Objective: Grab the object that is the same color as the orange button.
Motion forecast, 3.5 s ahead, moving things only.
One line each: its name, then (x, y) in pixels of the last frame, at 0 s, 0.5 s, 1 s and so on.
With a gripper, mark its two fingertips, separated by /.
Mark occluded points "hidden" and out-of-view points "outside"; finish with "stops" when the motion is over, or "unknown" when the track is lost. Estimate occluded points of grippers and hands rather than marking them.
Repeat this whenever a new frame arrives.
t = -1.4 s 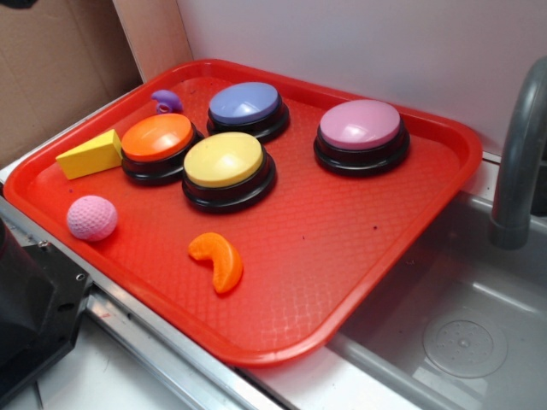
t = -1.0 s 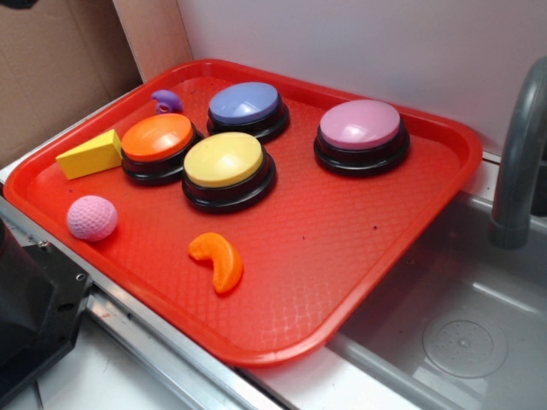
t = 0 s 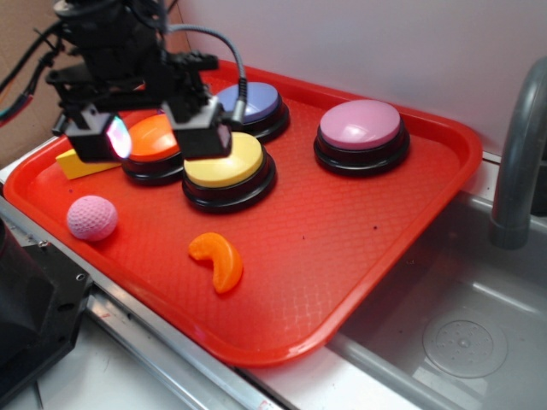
orange fruit slice toy: (220, 260) (220, 260) (220, 260) (219, 260) (215, 260) (202, 237) (199, 182) (197, 97)
robot's right gripper: (127, 168)/(207, 164) (185, 240)/(263, 232) (195, 279)/(270, 265) (209, 286)/(268, 274) (211, 283)/(253, 274) (195, 267)/(237, 260) (197, 200)/(240, 193) (197, 109)/(242, 111)

